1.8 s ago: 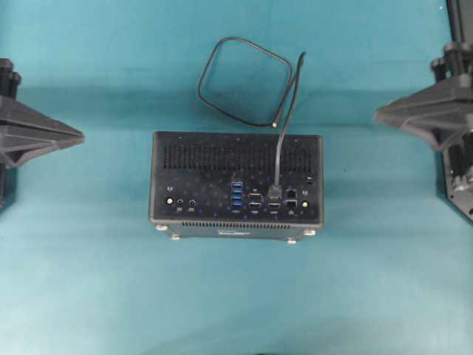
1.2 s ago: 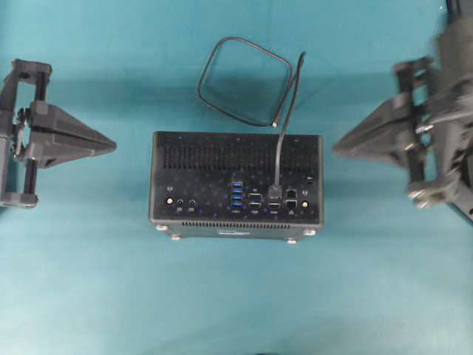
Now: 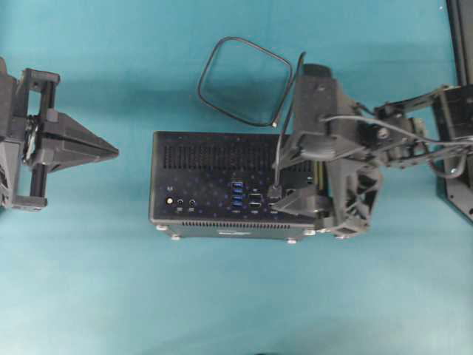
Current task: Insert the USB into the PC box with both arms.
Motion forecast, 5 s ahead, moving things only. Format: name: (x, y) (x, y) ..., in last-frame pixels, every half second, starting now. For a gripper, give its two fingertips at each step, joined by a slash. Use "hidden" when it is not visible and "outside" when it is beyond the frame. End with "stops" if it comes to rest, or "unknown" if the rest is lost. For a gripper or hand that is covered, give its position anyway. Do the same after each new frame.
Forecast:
black USB cable plug: (275, 192) (275, 192) (275, 192) (275, 189) (265, 186) (237, 182) stops
robot's right gripper: (280, 221)/(281, 175) (277, 214)/(278, 186) (276, 213)/(277, 190) (278, 205)/(278, 198) (268, 202)/(267, 196) (239, 195)/(239, 189) (245, 188)/(244, 182) (239, 187)/(239, 180) (243, 189)/(243, 183) (243, 193)/(243, 187) (245, 197)/(245, 191)

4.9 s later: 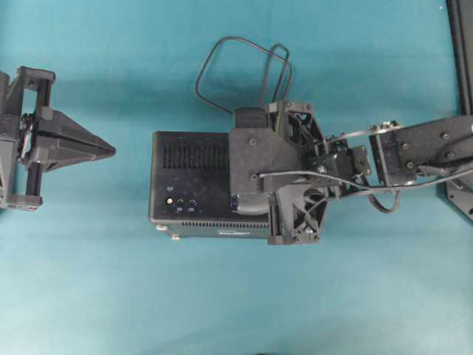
robot's right gripper: (244, 197)/(244, 191) (246, 197)/(245, 191) (245, 198)/(245, 192) (246, 200)/(246, 191) (249, 216)/(248, 176) (247, 203)/(246, 162) (246, 202)/(247, 164) (242, 193)/(241, 175) (240, 196)/(240, 187) (239, 188)/(239, 179) (240, 198)/(240, 190)

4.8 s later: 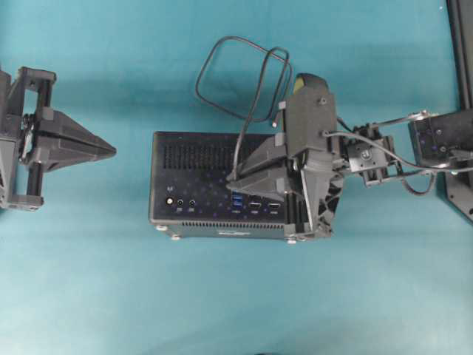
robot's right gripper: (240, 200)/(240, 192) (239, 191)/(239, 182) (239, 197)/(239, 189) (239, 200)/(240, 191) (239, 194)/(239, 186) (239, 202)/(240, 194) (239, 203)/(240, 188) (242, 220)/(243, 181) (275, 208)/(277, 167) (310, 201)/(310, 159) (348, 199)/(346, 157)

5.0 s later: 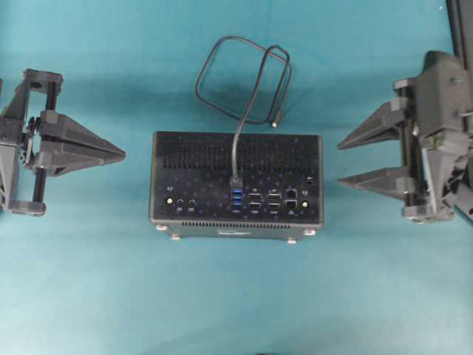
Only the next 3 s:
robot's right gripper: (347, 199)/(346, 157) (354, 200)/(351, 158) (372, 196)/(367, 153) (383, 193)/(377, 151) (389, 192)/(382, 149) stops

